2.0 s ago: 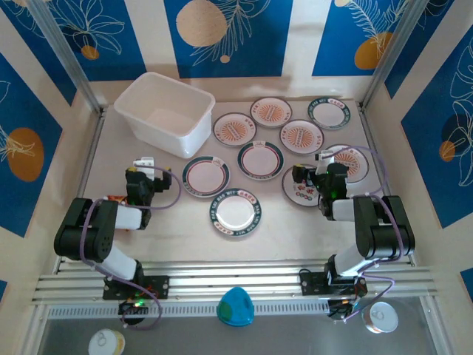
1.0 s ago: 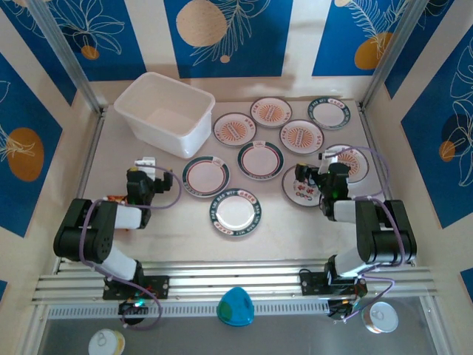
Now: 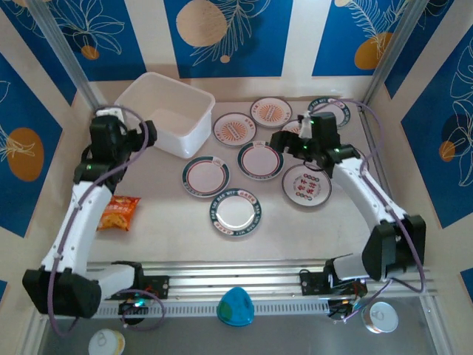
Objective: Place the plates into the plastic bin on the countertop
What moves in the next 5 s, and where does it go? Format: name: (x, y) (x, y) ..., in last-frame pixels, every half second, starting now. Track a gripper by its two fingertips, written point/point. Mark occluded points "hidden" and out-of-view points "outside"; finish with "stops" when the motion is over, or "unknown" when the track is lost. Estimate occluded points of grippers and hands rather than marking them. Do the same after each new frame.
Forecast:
robot's left gripper: (119, 134)/(147, 126) (134, 128)/(158, 116) (151, 137)/(167, 127) (153, 134)/(163, 127) (153, 132)/(159, 128) stops
robot's right gripper: (272, 141)/(291, 146) (240, 149)/(254, 154) (228, 156)/(242, 160) (225, 166)/(238, 167) (223, 170)/(235, 169) (222, 172)/(232, 171) (221, 173)/(228, 173) (223, 171)/(225, 171) (224, 164)/(225, 164) (228, 165)/(228, 165) (226, 168)/(227, 168)

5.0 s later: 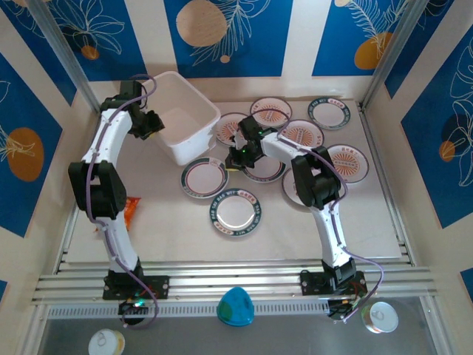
white plastic bin: (174, 118) (174, 118) (174, 118) (174, 118) (174, 118) (174, 118) (174, 118) (174, 118) (174, 118) (175, 120) (178, 128)
plate with green and red rim: (205, 177) (204, 177) (204, 177) (204, 178) (203, 178) (202, 179) (202, 177) (206, 173) (220, 158) (229, 137) (215, 110)
robot's left gripper: (153, 134)/(160, 130) (148, 134)/(162, 126) (128, 149)/(143, 138) (147, 183)/(157, 175) (166, 192)/(174, 185) (168, 193)/(176, 186) (168, 192)/(177, 185) (159, 177)/(170, 170) (148, 133)/(164, 124) (157, 143)/(168, 137) (158, 151)/(163, 149)
robot's right gripper: (226, 168)/(227, 168) (223, 168)/(228, 169) (222, 169)/(230, 170) (220, 169)/(228, 170) (217, 173)/(223, 173) (218, 173)/(221, 173) (220, 172)/(220, 172) (229, 165)/(229, 165) (248, 151)/(248, 151) (258, 134)/(258, 134) (240, 108)/(241, 109)

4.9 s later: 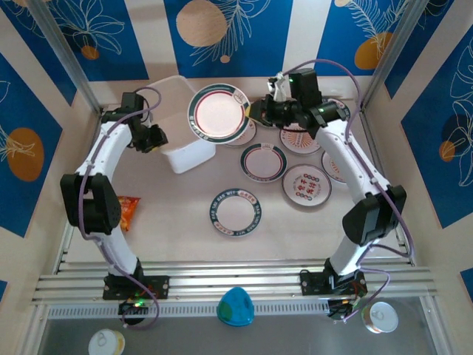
white plastic bin: (177, 124) (181, 141) (181, 150) (181, 150) (181, 150) (178, 146) stops
plate with green and red rim: (219, 113) (198, 103) (183, 112) (180, 116) (176, 119) (174, 125) (173, 130) (175, 133) (177, 144) (178, 152) (181, 153)
robot's left gripper: (158, 147)/(165, 144) (152, 160)/(157, 158) (146, 171)/(153, 169) (134, 167)/(149, 161) (131, 161)/(146, 153) (133, 170)/(147, 163) (142, 173)/(151, 169) (144, 174)/(152, 169) stops
robot's right gripper: (247, 114)/(247, 114) (219, 102)/(219, 103) (205, 113)/(206, 113) (194, 121)/(195, 122) (193, 128)/(193, 128) (189, 136)/(189, 137) (186, 140)/(186, 140) (186, 140)/(186, 140) (186, 140)/(190, 143) (180, 137)/(190, 142) (168, 107)/(185, 111)

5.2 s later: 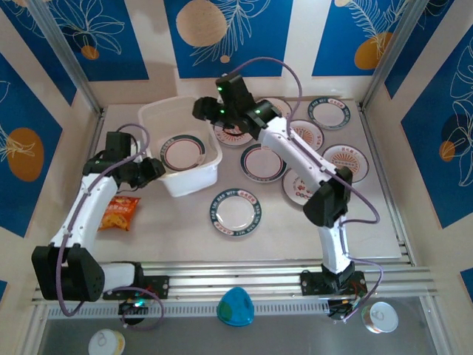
plate with green and red rim: (183, 153) (187, 153) (187, 153) (187, 153) (187, 153) (182, 155) (177, 158) stops
plate with green lettered rim: (235, 212) (235, 212) (235, 212) (235, 212) (235, 212) (235, 212) (235, 212) (235, 212) (235, 212) (236, 205) (248, 181)
robot's left gripper: (156, 177)/(164, 172) (160, 173)/(175, 167) (137, 157)/(156, 149) (146, 151)/(158, 145) (151, 149)/(155, 145) (144, 155)/(146, 152) (139, 159)/(149, 147) (137, 160)/(150, 150) (146, 167)/(157, 158) (155, 175)/(163, 166) (166, 171)/(171, 165)
robot's right gripper: (196, 111)/(211, 115) (228, 121)/(242, 126) (248, 153)/(260, 157) (258, 186)/(270, 190) (257, 196)/(268, 198) (255, 199)/(264, 201) (258, 208)/(268, 209) (255, 212)/(263, 213) (254, 212)/(258, 212) (255, 203)/(256, 203) (277, 183)/(278, 183)

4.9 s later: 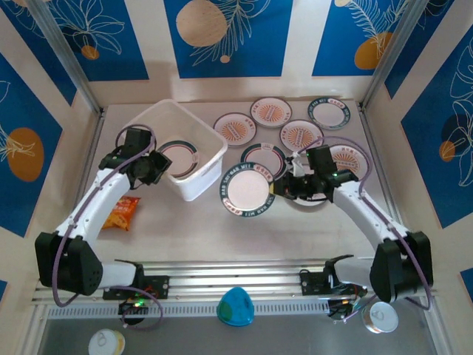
plate with green lettered rim: (248, 189) (250, 158) (219, 134) (196, 118) (180, 133) (182, 143) (184, 146) (185, 149) (183, 152) (182, 156) (181, 158)
robot's left gripper: (163, 172)/(168, 165) (165, 167)/(173, 158) (131, 148)/(144, 136) (134, 142)/(147, 133) (139, 144)/(147, 139) stops
robot's right gripper: (271, 191)/(271, 191) (282, 165)/(282, 165) (242, 136)/(243, 136) (215, 121)/(216, 122) (201, 135)/(201, 135) (198, 146)/(199, 147) (200, 151)/(201, 151) (196, 152)/(196, 153) (194, 158)/(196, 159) (188, 157)/(201, 163) (180, 146)/(199, 152)

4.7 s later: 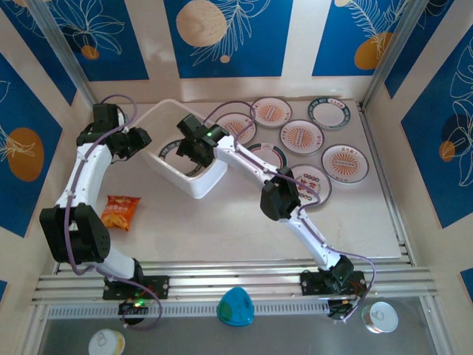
robot's right gripper: (184, 154)/(201, 161) (180, 130)/(199, 136) (195, 110)/(211, 113) (258, 136)/(268, 140) (272, 173)/(280, 179) (272, 181)/(279, 189) (270, 182)/(276, 190) (268, 179)/(273, 187) (265, 177)/(270, 185) (266, 178)/(269, 184) (268, 177)/(269, 179)

